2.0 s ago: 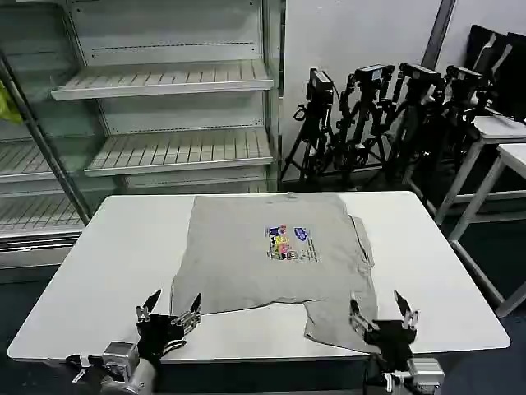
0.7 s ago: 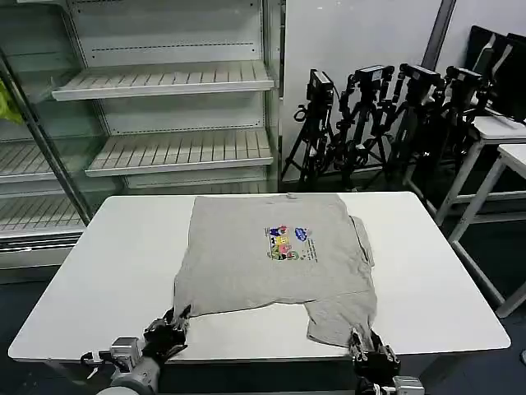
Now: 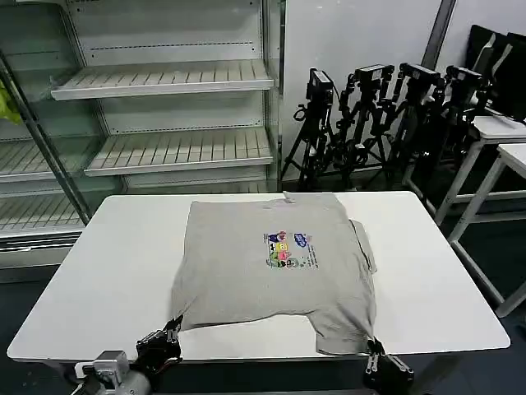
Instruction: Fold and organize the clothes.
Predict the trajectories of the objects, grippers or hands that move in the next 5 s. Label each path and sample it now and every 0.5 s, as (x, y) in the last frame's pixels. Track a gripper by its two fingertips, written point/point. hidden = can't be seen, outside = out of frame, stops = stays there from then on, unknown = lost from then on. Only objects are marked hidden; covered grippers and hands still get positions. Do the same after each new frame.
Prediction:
gray printed polo shirt: (278, 265) (278, 261) (278, 254) (276, 248) (275, 247) (275, 246) (277, 247) (277, 248) (279, 256) (280, 275) (280, 280)
robot's left gripper: (176, 318)/(177, 318) (175, 303)/(176, 302) (180, 273)/(181, 273) (186, 260)/(186, 260) (175, 262)/(203, 264) (171, 272)/(199, 273) (185, 281)/(186, 281) (188, 285)/(189, 285) (186, 296)/(187, 296) (160, 318)/(191, 319) (141, 295)/(173, 296)
robot's right gripper: (376, 324)/(376, 324) (382, 281)/(382, 281) (370, 249)/(370, 249) (355, 237)/(355, 237) (329, 239)/(357, 236) (341, 248)/(370, 246) (366, 264)/(366, 264) (361, 274)/(361, 274) (370, 285)/(370, 285) (365, 298)/(399, 296) (379, 267)/(415, 265)

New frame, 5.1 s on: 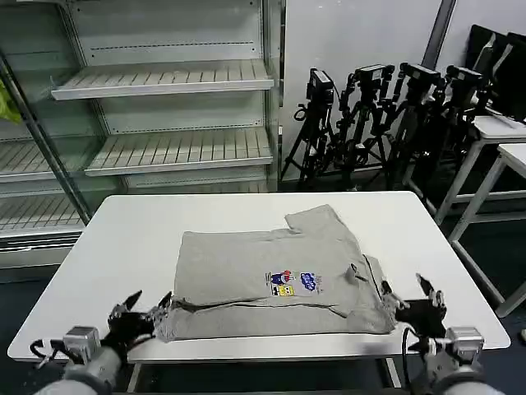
gray printed polo shirt: (279, 281) (279, 281) (279, 281) (279, 281) (272, 276) (268, 275) (265, 274) (265, 273) (264, 280) (264, 292) (265, 293)
robot's left gripper: (139, 285)/(171, 286) (153, 245)/(182, 244) (172, 234)/(198, 234) (178, 233)/(202, 233) (189, 235)/(189, 235) (187, 236)/(187, 236) (183, 230)/(183, 230) (181, 223)/(181, 223) (179, 247)/(179, 247) (167, 268)/(194, 273) (165, 274)/(194, 279)
robot's right gripper: (379, 256)/(414, 255) (357, 218)/(385, 216) (337, 202)/(362, 201) (319, 207)/(342, 206) (324, 211)/(324, 211) (322, 211)/(322, 211) (326, 190)/(326, 190) (334, 192)/(334, 192) (349, 219)/(349, 219) (334, 252)/(362, 250) (342, 259)/(371, 256)

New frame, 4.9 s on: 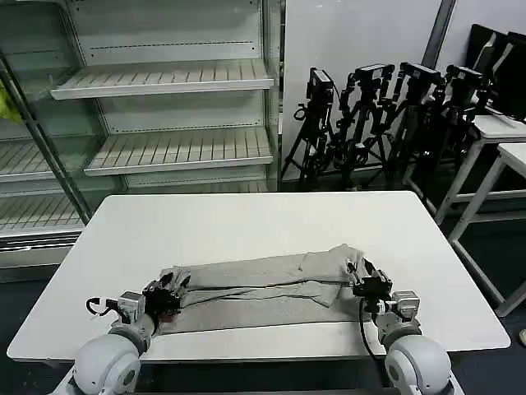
gray printed polo shirt: (265, 293) (265, 293) (266, 293) (267, 293) (259, 291) (203, 287) (216, 286) (240, 286) (249, 286) (252, 286) (254, 287)
robot's left gripper: (167, 273)/(196, 279) (156, 282)/(185, 282) (176, 287)/(176, 287) (180, 289)/(180, 289) (164, 281)/(165, 281) (113, 262)/(114, 261) (157, 253)/(157, 252) (218, 252)/(219, 252) (262, 261)/(262, 261) (275, 269)/(294, 255) (269, 257)/(288, 243)
robot's right gripper: (340, 258)/(369, 255) (346, 270)/(377, 268) (348, 282)/(380, 282) (347, 289)/(379, 289) (350, 289)/(382, 290) (352, 291)/(385, 292) (357, 297)/(391, 299) (367, 305)/(403, 308) stops

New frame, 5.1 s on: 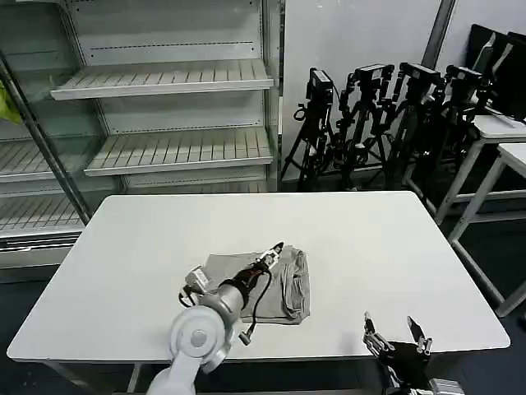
gray printed polo shirt: (255, 287) (255, 287) (255, 287) (255, 287) (259, 285) (261, 285) (253, 284) (164, 276) (184, 268) (224, 262) (272, 262)
robot's left gripper: (263, 256)/(282, 242) (206, 270)/(226, 260) (194, 287)/(214, 277) (210, 285)/(228, 274) (227, 275)/(228, 275) (231, 271)/(231, 270) (222, 269)/(222, 268) (135, 254)/(136, 253) (157, 240)/(157, 240) (267, 251)/(290, 246) (300, 240)/(327, 241)
robot's right gripper: (366, 307)/(402, 310) (358, 305)/(393, 308) (360, 306)/(396, 308) (365, 308)/(401, 310) (367, 310)/(404, 313) (368, 311)/(405, 315) (368, 310)/(405, 314) (357, 301)/(393, 304) (356, 294)/(392, 297) (362, 295)/(398, 300) (366, 287)/(403, 290)

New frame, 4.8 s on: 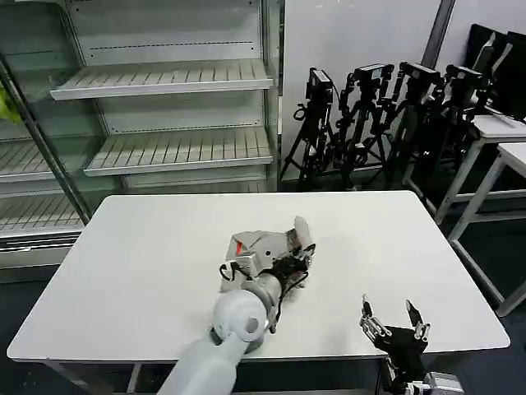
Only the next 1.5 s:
gray printed polo shirt: (267, 258) (280, 267) stops
robot's left gripper: (297, 247)/(323, 245) (284, 227)/(313, 230) (209, 240)/(240, 241) (183, 263)/(217, 266)
robot's right gripper: (364, 290)/(401, 294) (364, 282)/(402, 285) (362, 272)/(401, 271) (355, 270)/(393, 267)

